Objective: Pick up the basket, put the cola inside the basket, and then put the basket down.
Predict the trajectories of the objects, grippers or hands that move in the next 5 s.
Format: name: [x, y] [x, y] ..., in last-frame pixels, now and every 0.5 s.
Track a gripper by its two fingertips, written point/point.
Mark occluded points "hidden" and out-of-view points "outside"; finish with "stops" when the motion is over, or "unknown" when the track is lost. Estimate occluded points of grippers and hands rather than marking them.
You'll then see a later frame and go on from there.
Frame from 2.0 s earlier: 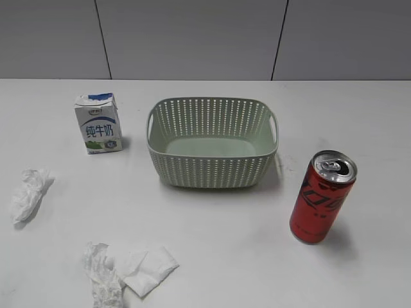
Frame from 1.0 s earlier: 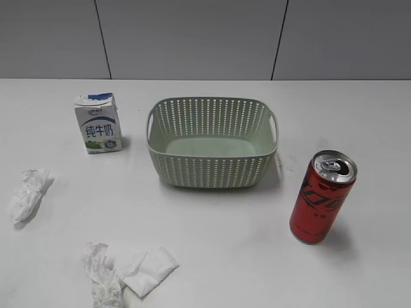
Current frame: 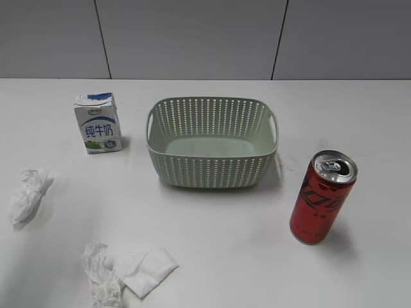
green perforated plastic basket: [212, 142] [212, 142] [212, 143] [212, 144] [213, 144] [192, 145] [174, 156] [159, 177] [161, 186] [162, 190] [161, 193]
robot's left gripper: outside [62, 76]/[100, 79] [120, 110]/[153, 116] [141, 139]/[169, 141] [156, 143]/[157, 143] [140, 123]/[140, 123] [97, 172]/[98, 172] [89, 191]/[89, 191] [100, 190]/[100, 190] [99, 193]/[99, 193] [98, 193]/[98, 193]
robot's right gripper: outside outside outside outside outside outside outside outside [390, 136]/outside [337, 167]/[368, 161] [346, 130]/[377, 122]

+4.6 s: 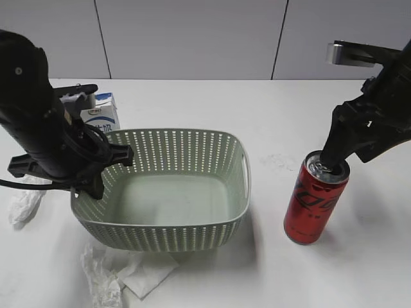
green perforated plastic basket: [162, 190] [160, 193] [159, 196] [158, 198] [158, 200] [159, 197] [163, 191] [165, 187] [166, 185] stops
red cola can: [316, 197] [316, 197] [316, 197] [316, 197] [316, 197] [316, 197] [316, 197] [316, 197] [316, 197] [314, 169] [309, 91]
robot's left gripper: [98, 193]/[99, 193] [98, 194]/[98, 194] [95, 197]/[96, 197] [91, 202]/[92, 202] [92, 204]/[92, 204] [94, 201]/[94, 201] [98, 196]/[98, 196] [101, 193]/[101, 193] [103, 190]/[103, 190] stops
robot's right gripper: [335, 168]/[366, 162] [355, 110]/[387, 102] outside outside outside outside outside [327, 170]/[358, 149] [307, 179]/[340, 163] [308, 191]/[338, 177] [320, 110]/[351, 95]

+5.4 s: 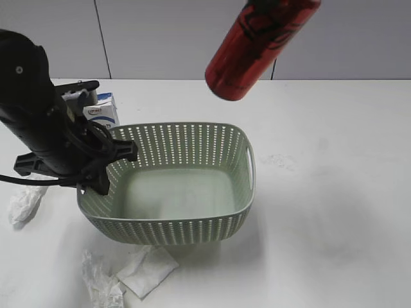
green perforated plastic basket: [168, 183] [167, 184] [167, 184] [167, 184] [167, 184] [169, 184] [172, 181] [192, 160] [210, 157] [210, 164] [210, 164]
red cola can: [263, 38] [217, 129] [204, 167] [203, 169] [203, 169] [205, 167] [207, 163] [223, 143] [237, 141] [237, 150] [237, 150]
robot's left gripper: [104, 189]/[104, 189] [105, 189]/[105, 189] [104, 188]/[104, 188] [104, 188]/[104, 188] [104, 188]/[104, 188] [105, 190]/[105, 190] [108, 191]/[108, 191] [131, 164]/[131, 164] [149, 166]/[157, 165] [133, 147]/[173, 144] [33, 83]/[79, 82]
robot's right gripper: [261, 5]/[296, 1] [192, 129]/[218, 107] [185, 148]/[216, 119] [273, 53]/[308, 38] [400, 45]/outside outside outside stops

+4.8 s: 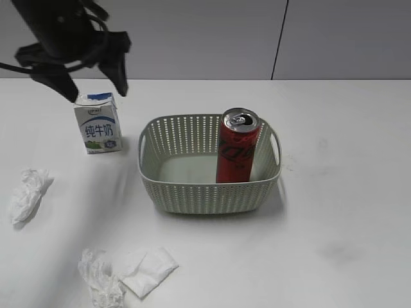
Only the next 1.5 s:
robot's left gripper: [82, 99]/[126, 95] outside outside outside

